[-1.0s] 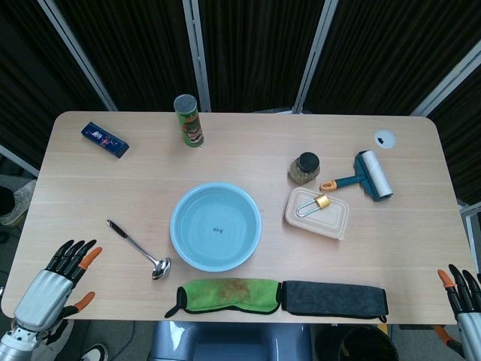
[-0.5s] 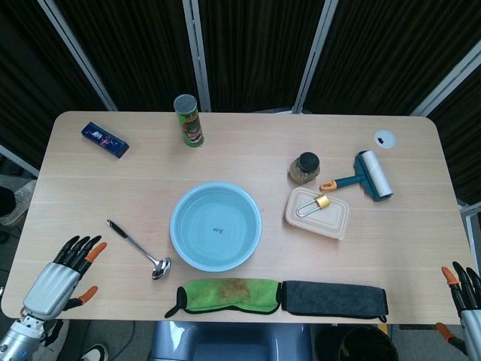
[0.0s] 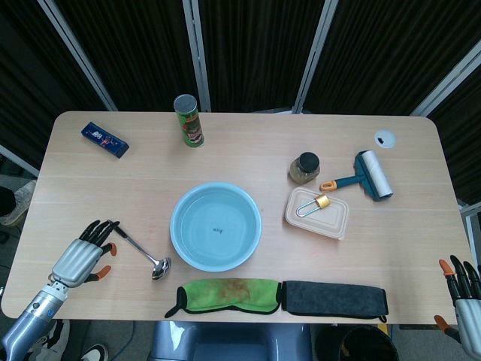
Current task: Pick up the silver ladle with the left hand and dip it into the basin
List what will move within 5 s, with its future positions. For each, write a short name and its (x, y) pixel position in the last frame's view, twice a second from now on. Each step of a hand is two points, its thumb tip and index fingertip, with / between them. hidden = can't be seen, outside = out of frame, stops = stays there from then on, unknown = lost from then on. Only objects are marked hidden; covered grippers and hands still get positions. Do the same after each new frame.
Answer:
silver ladle: (141, 250) (141, 250) (141, 250) (141, 250) (141, 250) (132, 254) (125, 261) (126, 269) (137, 261) (153, 243) (183, 230)
left robot hand: (110, 267)/(114, 253) (116, 259)/(120, 247) (131, 252)/(135, 242) (133, 251)/(136, 244) (133, 250)/(135, 244) (126, 253)/(127, 248) (118, 261)/(119, 256) (119, 267)/(121, 262) (131, 258)/(132, 254) (147, 241)/(149, 237) (176, 228)/(177, 224)
right robot hand: (436, 317)/(440, 260) (443, 315)/(451, 259) (448, 314)/(458, 257) (451, 312)/(461, 256) (450, 311)/(461, 255) (449, 312)/(459, 256) (446, 314)/(455, 258) (446, 317)/(456, 260) (450, 317)/(463, 260) (455, 314)/(471, 258) (456, 311)/(472, 254)

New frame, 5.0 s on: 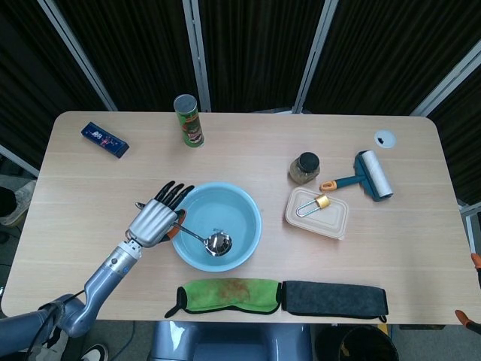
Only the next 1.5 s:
silver ladle: (186, 230) (196, 230) (196, 230) (192, 229)
left robot hand: (178, 228)/(180, 223) (189, 228)/(190, 224) (188, 228)/(190, 224) (185, 226)/(186, 223)
right robot hand: (456, 311)/(472, 254) (460, 311)/(477, 253) (466, 311)/(479, 254) (472, 311)/(479, 255)

